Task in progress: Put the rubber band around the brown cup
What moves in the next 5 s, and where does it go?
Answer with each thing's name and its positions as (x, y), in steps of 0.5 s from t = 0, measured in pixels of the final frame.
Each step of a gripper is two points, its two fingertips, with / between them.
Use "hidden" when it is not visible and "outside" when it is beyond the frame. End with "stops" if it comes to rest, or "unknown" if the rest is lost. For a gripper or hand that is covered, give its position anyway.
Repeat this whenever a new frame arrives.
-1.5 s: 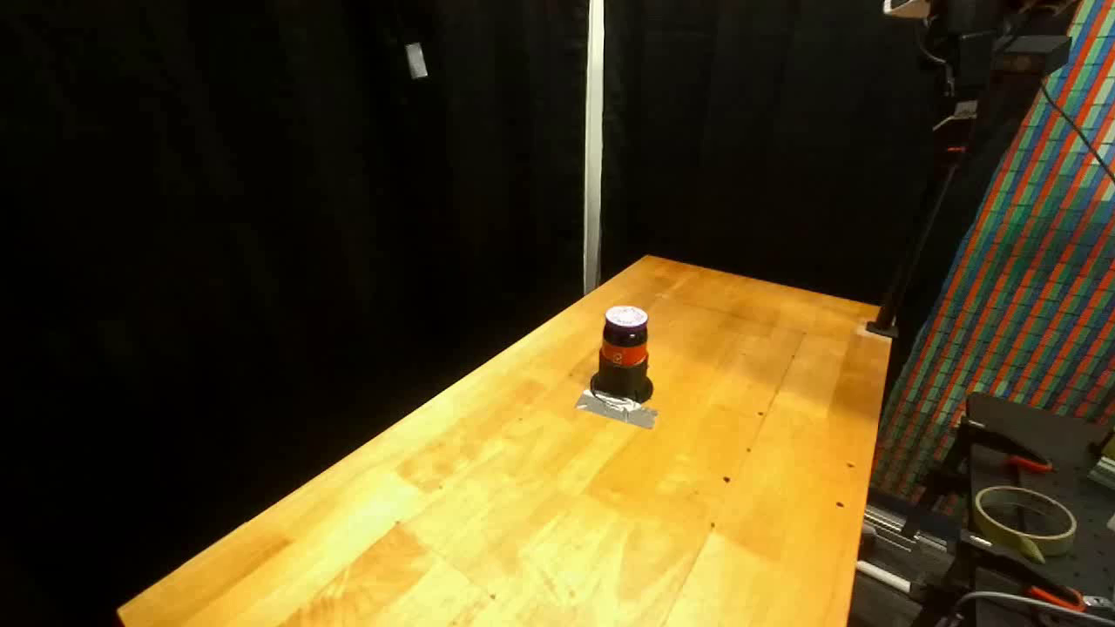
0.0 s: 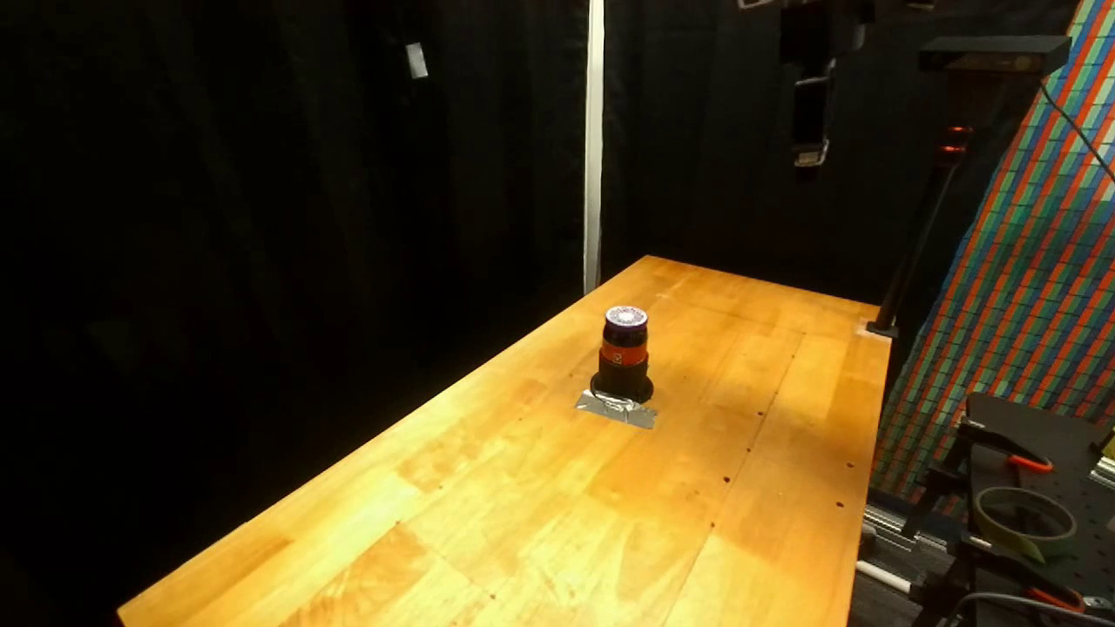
rubber band: (808, 165) (697, 233) (636, 276) (618, 302) (610, 317) (616, 327) (630, 324) (640, 329) stops
gripper: (816, 156)/(810, 180) (700, 223)/(676, 254) (650, 264)/(620, 291) (632, 293)/(601, 316) (626, 308)/(594, 330) (631, 317)/(601, 341) (649, 315)/(623, 340) (669, 322)/(645, 344) (673, 338)/(656, 354) (667, 346)/(664, 350) (669, 349)/(667, 352)

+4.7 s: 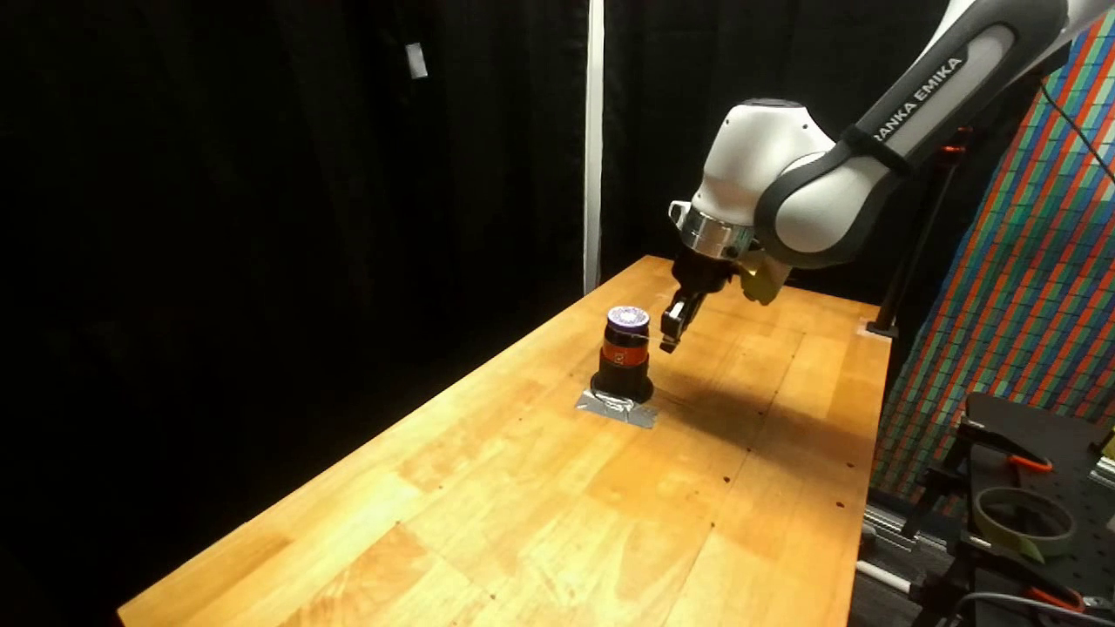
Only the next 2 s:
gripper: (667, 348)/(665, 350) (670, 347)/(667, 349) (669, 341)/(666, 344) (672, 319)/(669, 321) (675, 312)/(673, 314)

